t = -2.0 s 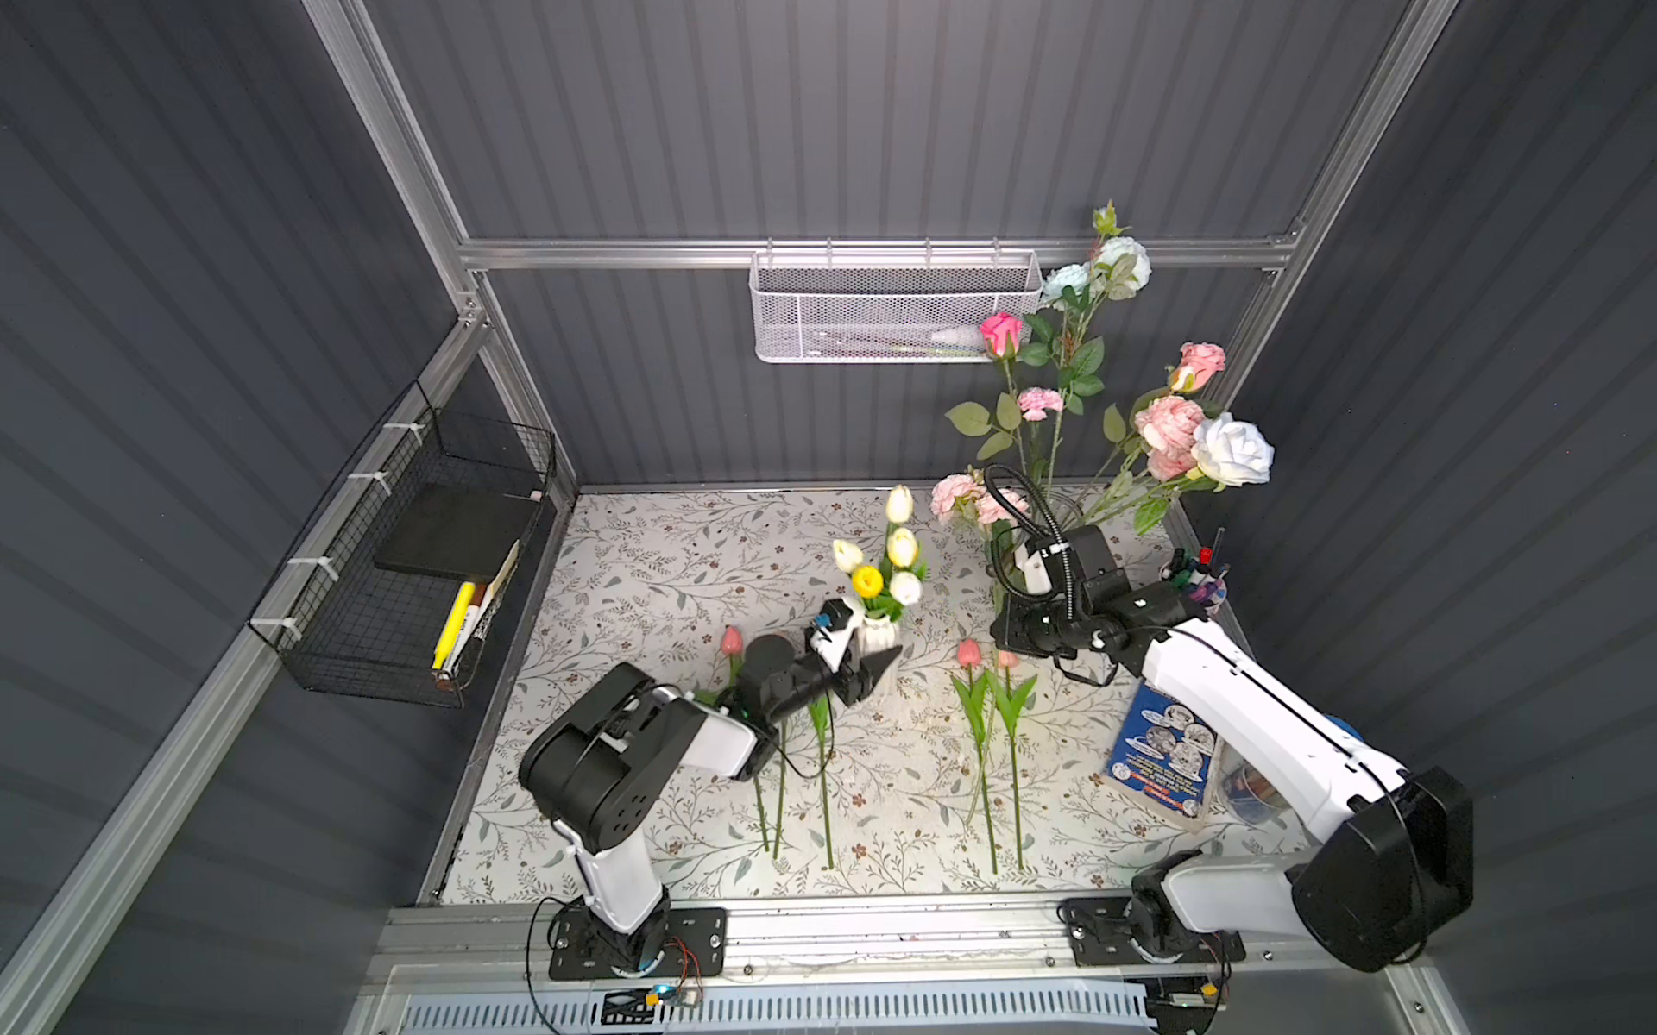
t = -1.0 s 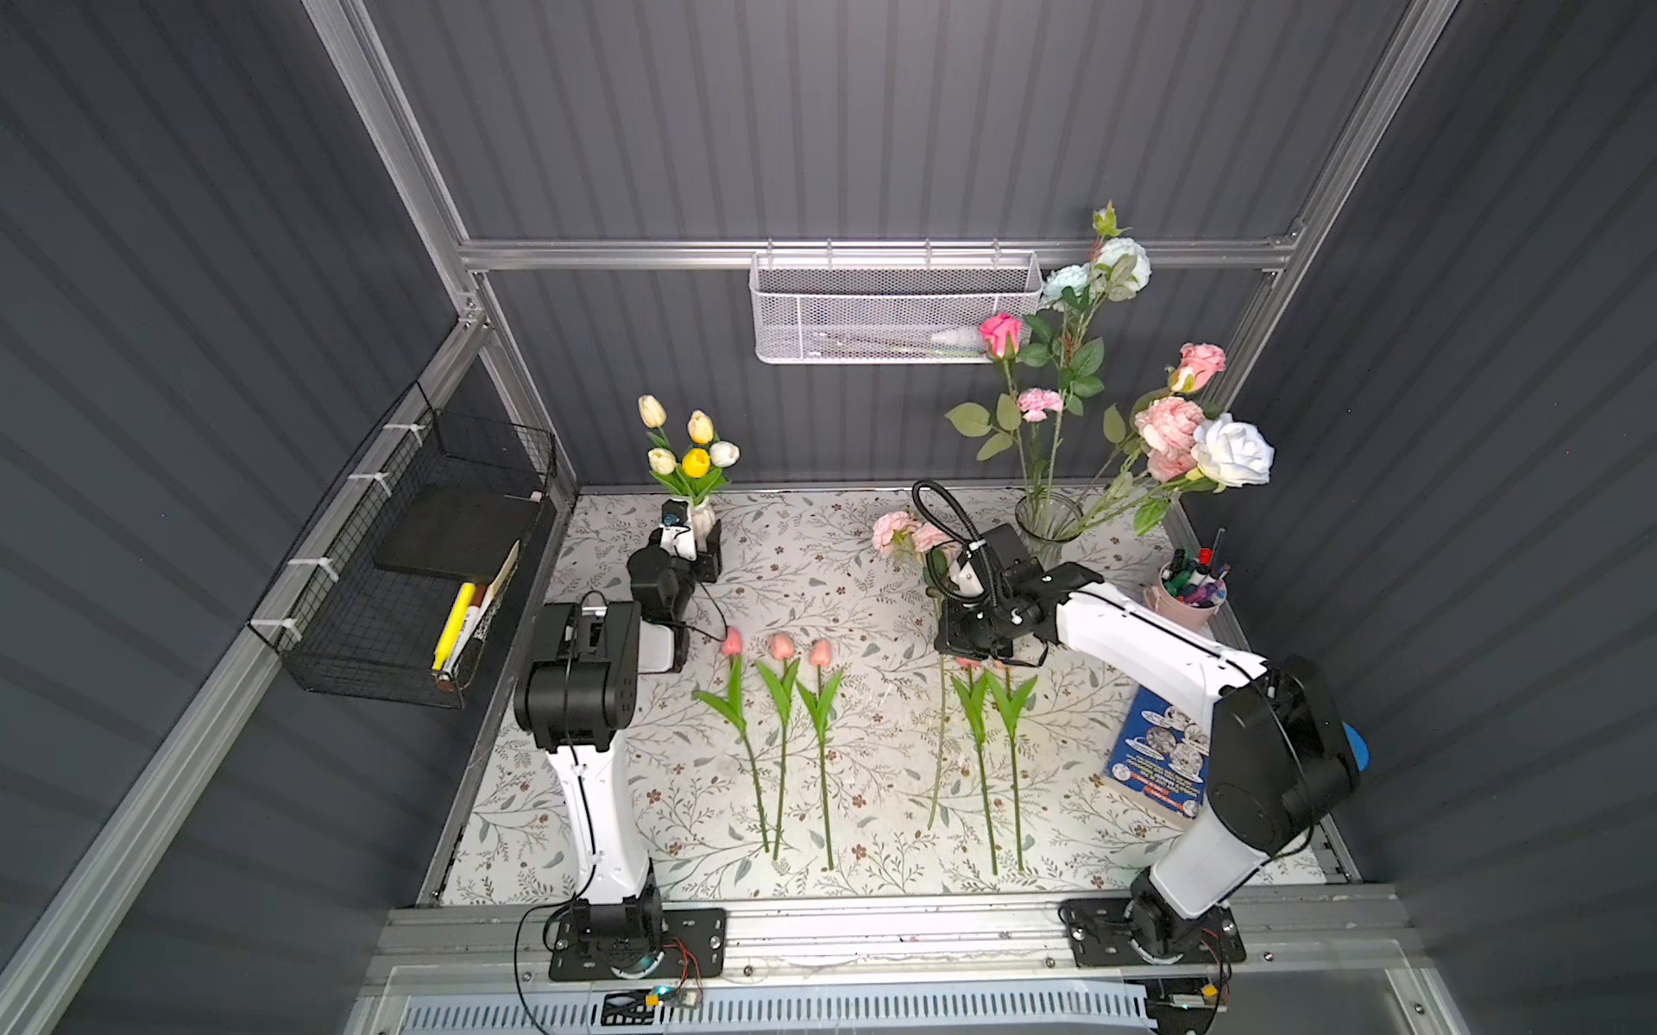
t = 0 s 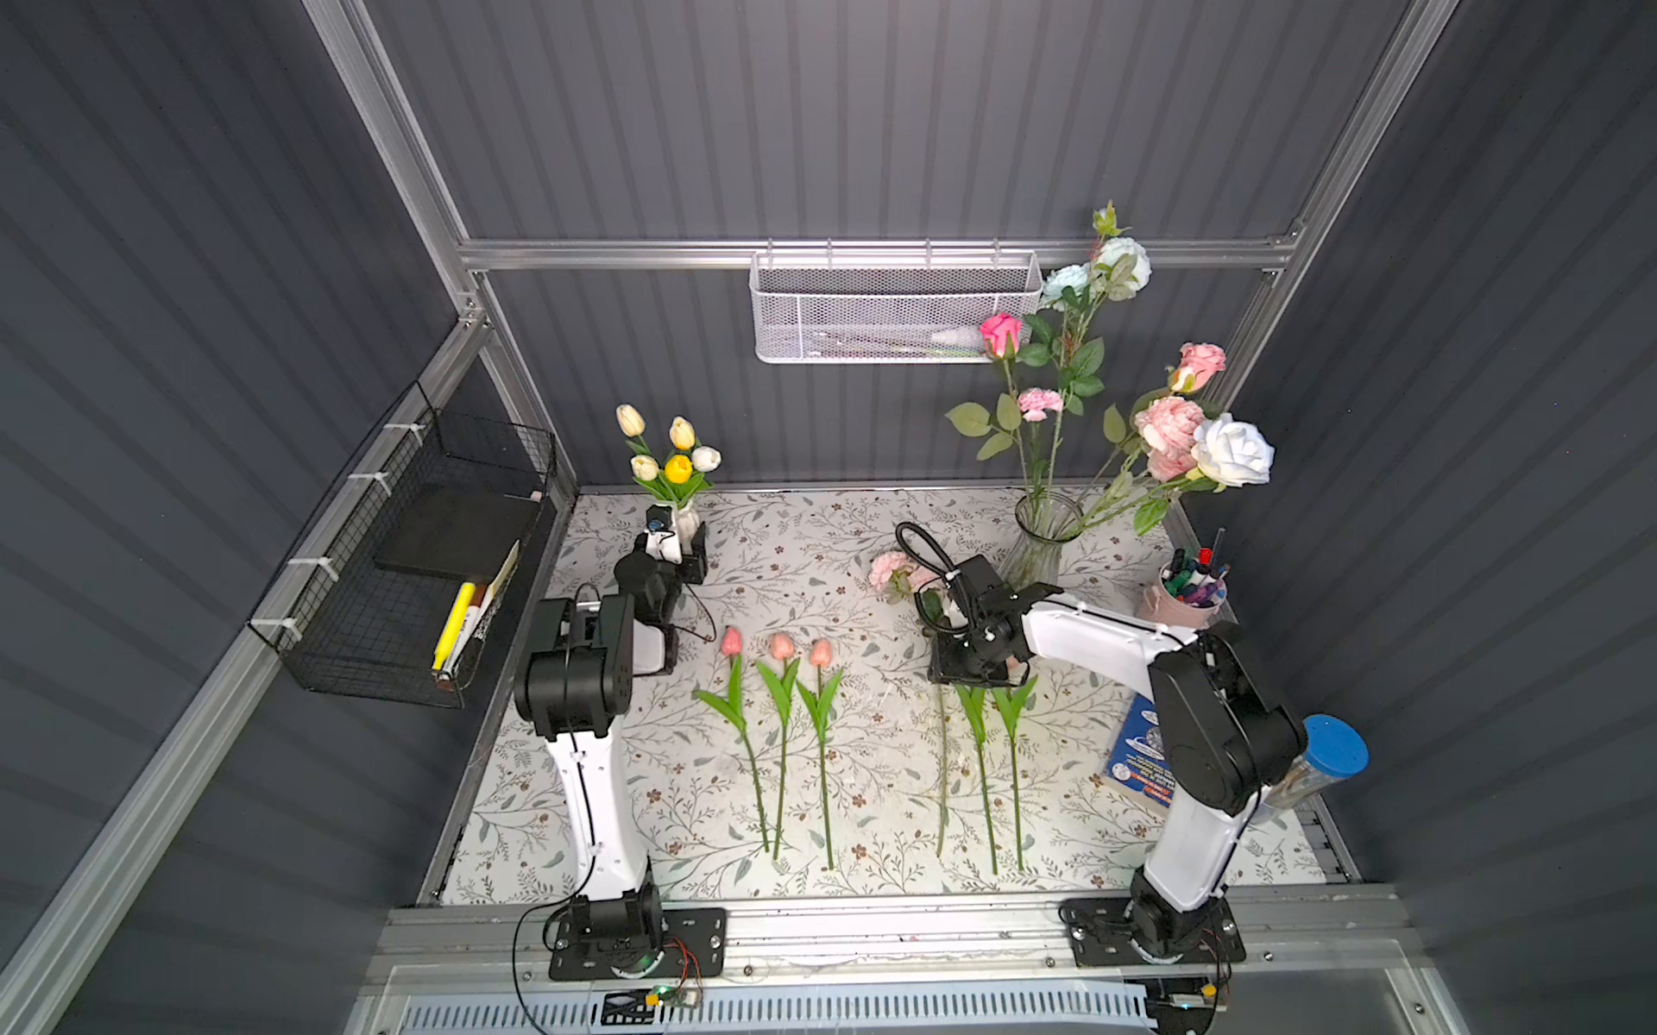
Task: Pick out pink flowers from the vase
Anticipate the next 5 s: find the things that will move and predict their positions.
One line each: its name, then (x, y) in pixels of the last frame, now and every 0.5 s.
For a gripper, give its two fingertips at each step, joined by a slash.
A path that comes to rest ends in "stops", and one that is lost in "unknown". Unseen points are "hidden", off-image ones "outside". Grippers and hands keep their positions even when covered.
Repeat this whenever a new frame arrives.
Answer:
light pink carnation: (1036, 476) (1036, 476) (1036, 476) (1036, 476) (1036, 476) (1036, 476) (1040, 476) (1037, 476) (1032, 476) (1040, 462) (1056, 439)
robot's left gripper: (667, 519)/(701, 523) (661, 526)/(708, 531) (653, 519)/(709, 524) (633, 543)/(696, 544) (689, 559)/(758, 569) (742, 586)/(805, 603) (760, 612)/(819, 632) stops
robot's right gripper: (930, 676)/(955, 678) (936, 647)/(970, 649) (939, 649)/(971, 651) (954, 631)/(989, 629) (1012, 528)/(1059, 524) (1044, 451)/(1078, 455) (1036, 461)/(1052, 462) (1029, 452)/(1046, 452) (1025, 464)/(1043, 463) (1026, 485)/(1035, 484) (1049, 454)/(1052, 453)

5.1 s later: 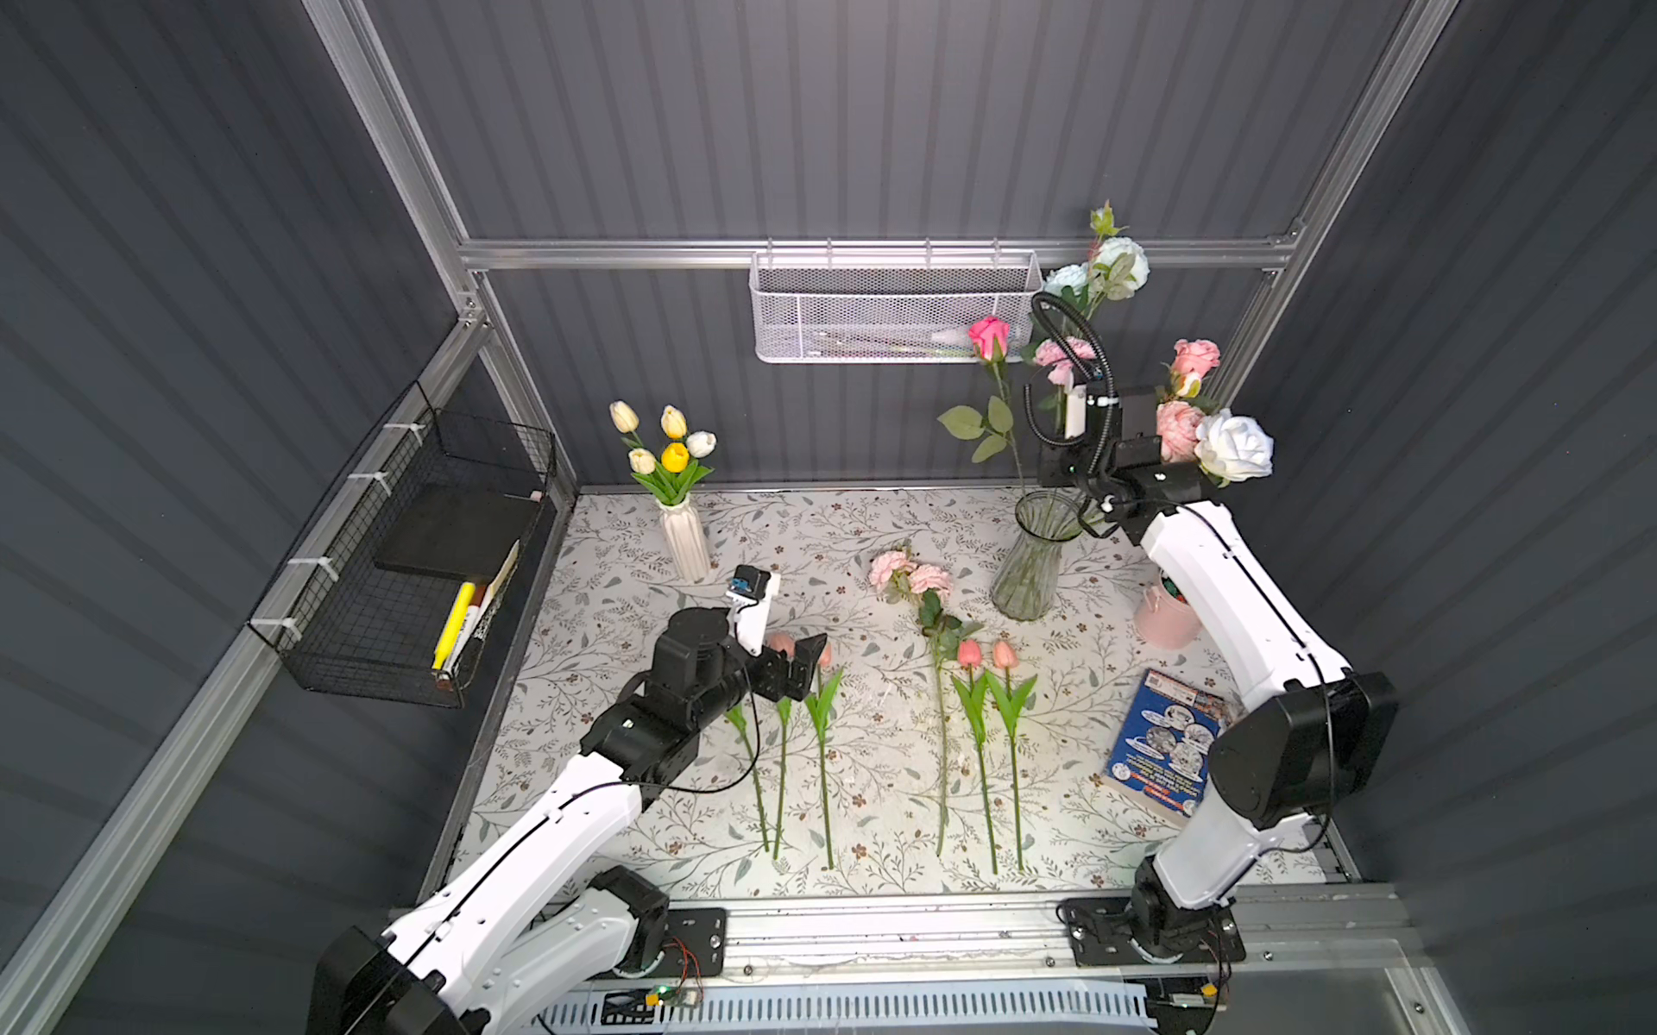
light pink carnation: (1059, 435) (1081, 374) (1083, 403) (963, 572) (922, 629) (908, 657) stops
robot's right gripper: (1055, 444)/(1058, 444) (1078, 383)/(1080, 383) (1073, 405)/(1075, 405) (941, 596)/(942, 596) (903, 663)/(904, 663) (906, 660)/(912, 661) (903, 661)/(919, 662) (908, 665)/(914, 667) (911, 655)/(911, 656) (906, 648)/(918, 656) (916, 640)/(934, 645)

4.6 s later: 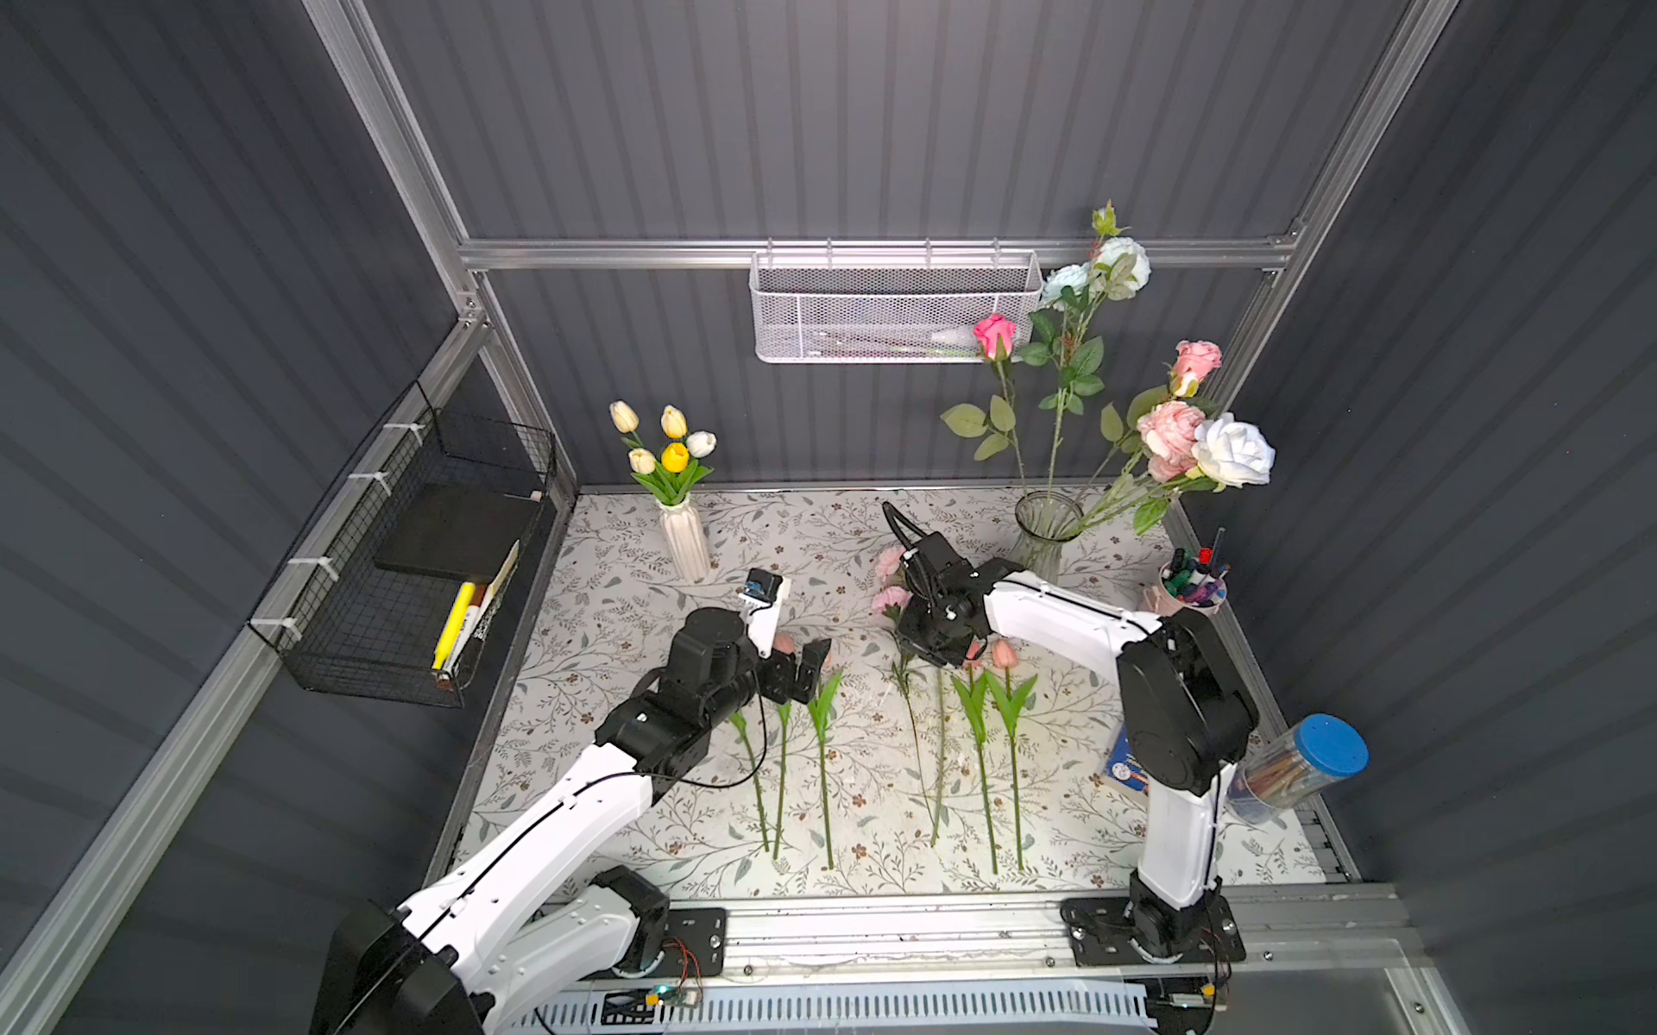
hot pink rose: (1004, 437) (1004, 437) (1004, 437) (1004, 437) (1004, 437) (999, 442) (1019, 435) (1030, 420) (1043, 400) (1048, 379) (1051, 367)
robot's right gripper: (906, 645)/(919, 653) (917, 635)/(936, 639) (1015, 459)/(1042, 461) (1016, 467)/(1046, 466) (1006, 478)/(1030, 477) (1009, 477)/(1017, 477) (1021, 475)/(1022, 475) (1033, 461)/(1034, 461) (1040, 441)/(1041, 441) (1034, 414)/(1035, 414) (1032, 405)/(1033, 405)

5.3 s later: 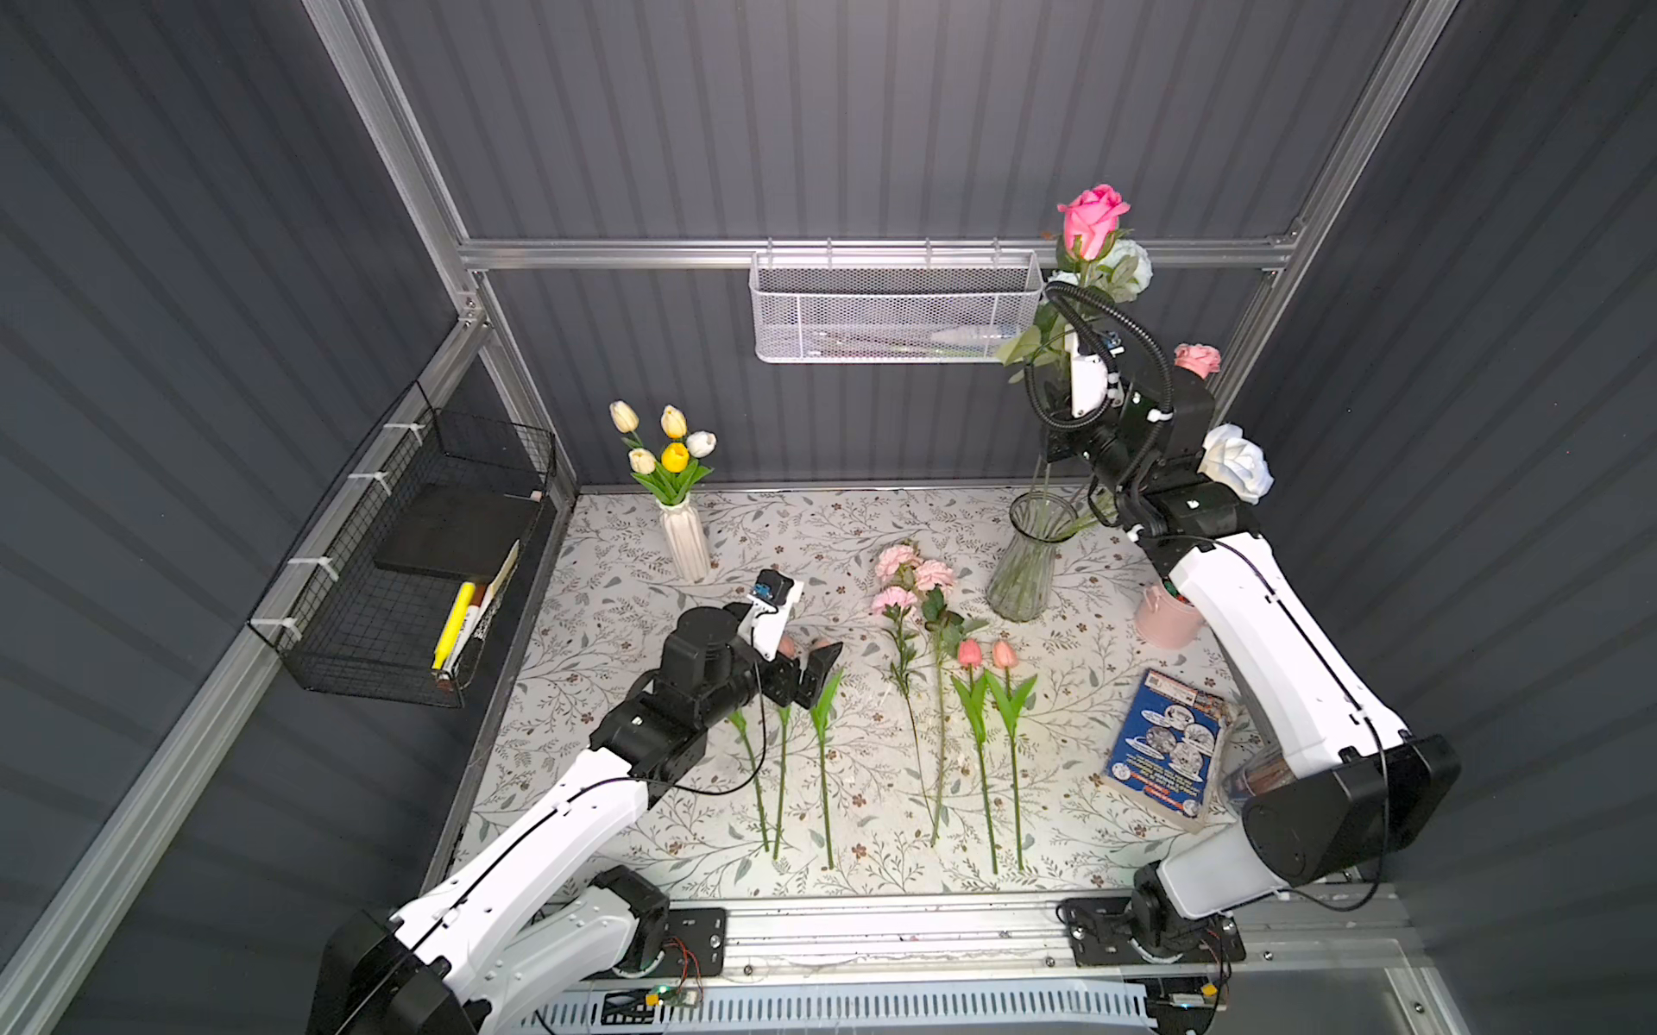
hot pink rose: (1061, 349) (1070, 310) (1063, 310) (991, 449) (925, 534) (883, 603) (871, 638) (865, 653) stops
robot's left gripper: (783, 611)/(839, 646) (783, 611)/(839, 646) (772, 608)/(831, 641) (736, 600)/(803, 624) (736, 601)/(802, 626) (738, 602)/(804, 628) (739, 603)/(804, 629) (739, 603)/(805, 629) (752, 605)/(815, 634) (869, 527)/(916, 570) (939, 500)/(981, 542)
robot's right gripper: (1045, 383)/(1046, 383) (1048, 332)/(1050, 331) (1034, 323)/(1035, 322) (952, 495)/(953, 495) (889, 581)/(889, 581) (881, 620)/(882, 620) (870, 649)/(879, 649) (876, 641)/(889, 641) (920, 536)/(941, 534) (1047, 544)/(1067, 541) (1171, 556)/(1196, 563)

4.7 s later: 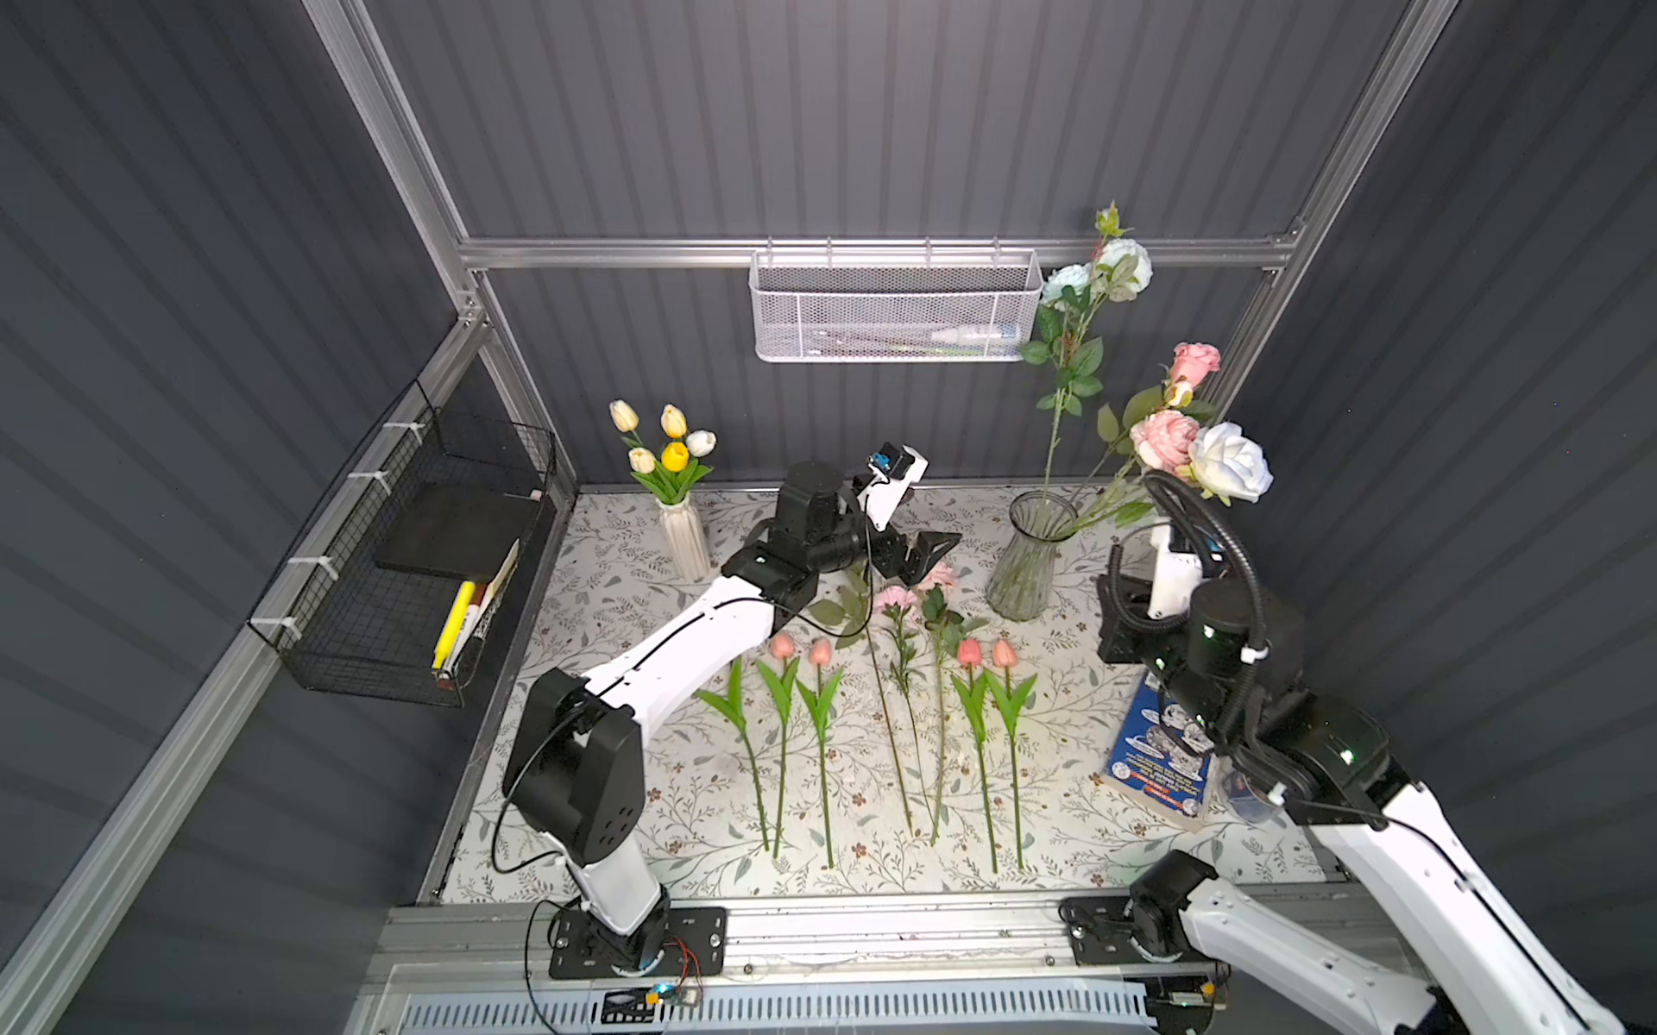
white rose: (1165, 494) (1165, 494) (1165, 494) (1164, 493) (1136, 485) (1069, 468) (1030, 463) (1020, 520) (1020, 515) stops
robot's left gripper: (914, 495)/(957, 538) (947, 505)/(990, 551) (925, 562)/(970, 609) (898, 615)/(942, 669) stops
robot's right gripper: (1098, 577)/(1113, 578) (1211, 549)/(1232, 558) (1209, 549)/(1215, 555) (1157, 521)/(1167, 527) (1121, 498)/(1131, 501) (1049, 468)/(1061, 468) (1037, 464)/(1058, 463) (1088, 477)/(1115, 486) (1092, 465)/(1116, 476) (1110, 461)/(1113, 463) (1115, 462)/(1116, 463)

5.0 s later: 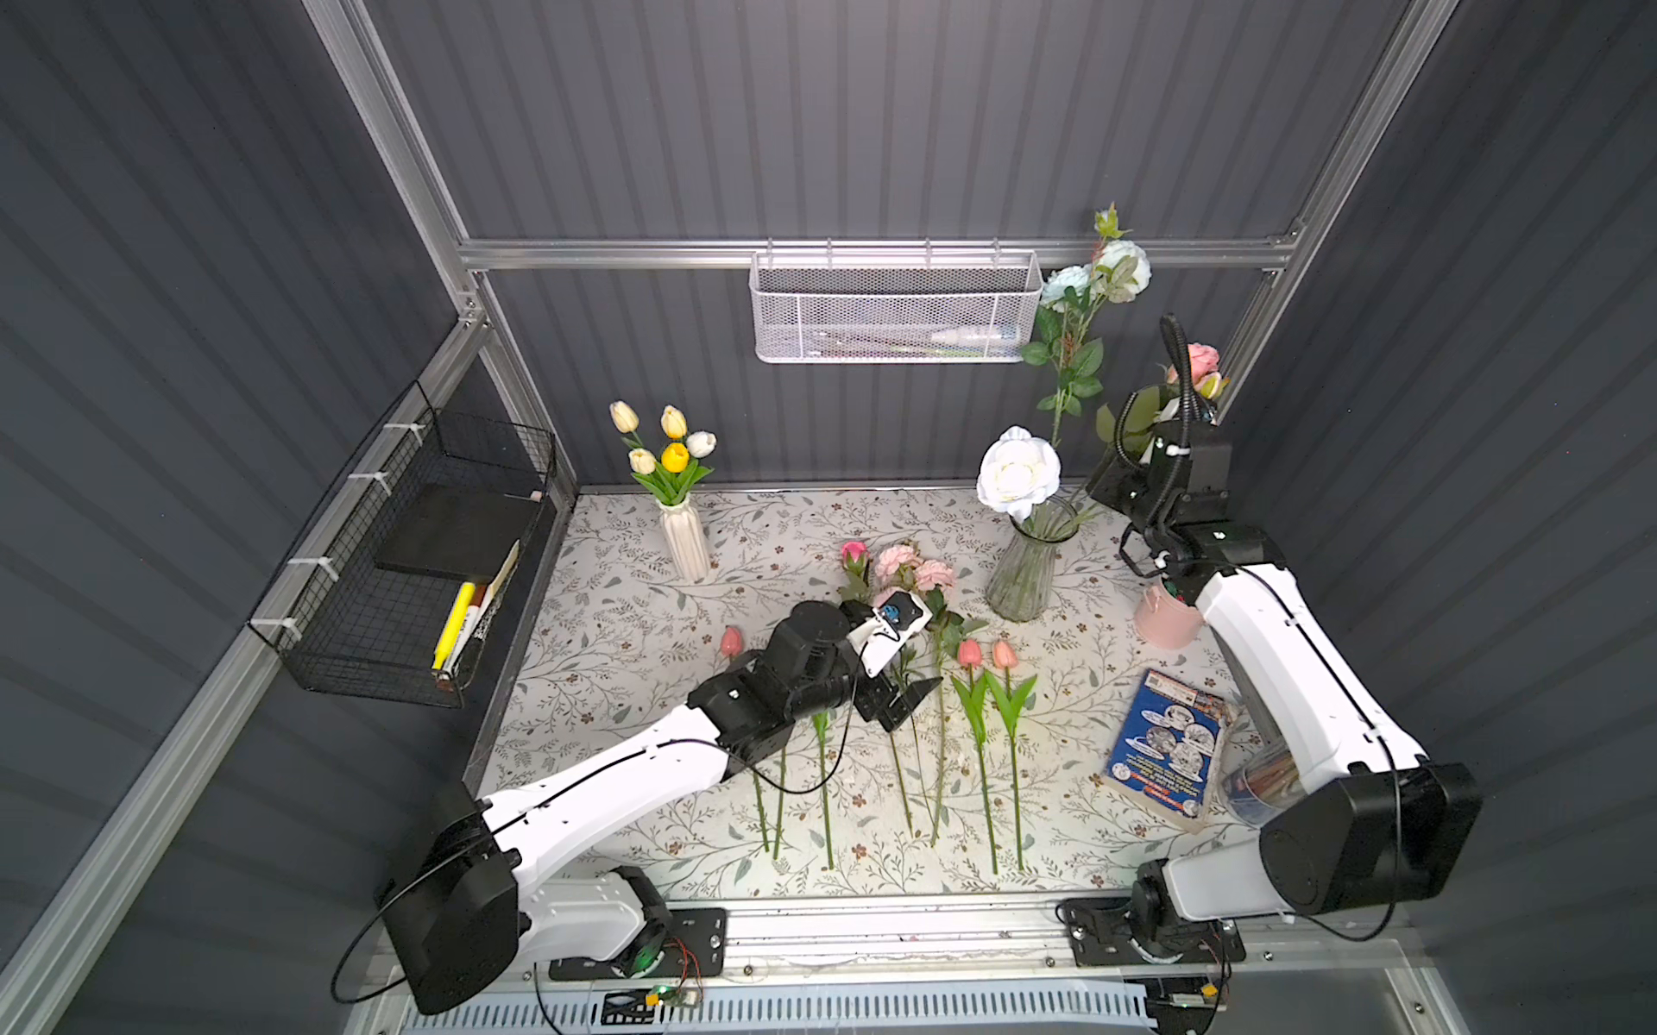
robot's right gripper: (1115, 462)/(1116, 463) (1133, 485)/(1147, 494) (1104, 513)/(1118, 525) (1106, 513)/(1120, 523) (1105, 499)/(1111, 503) (1105, 488)/(1117, 495) (1099, 487)/(1116, 499) (1064, 533)/(1092, 544) (1063, 515)/(1098, 530) (1085, 500)/(1096, 506) (1090, 496)/(1092, 497)

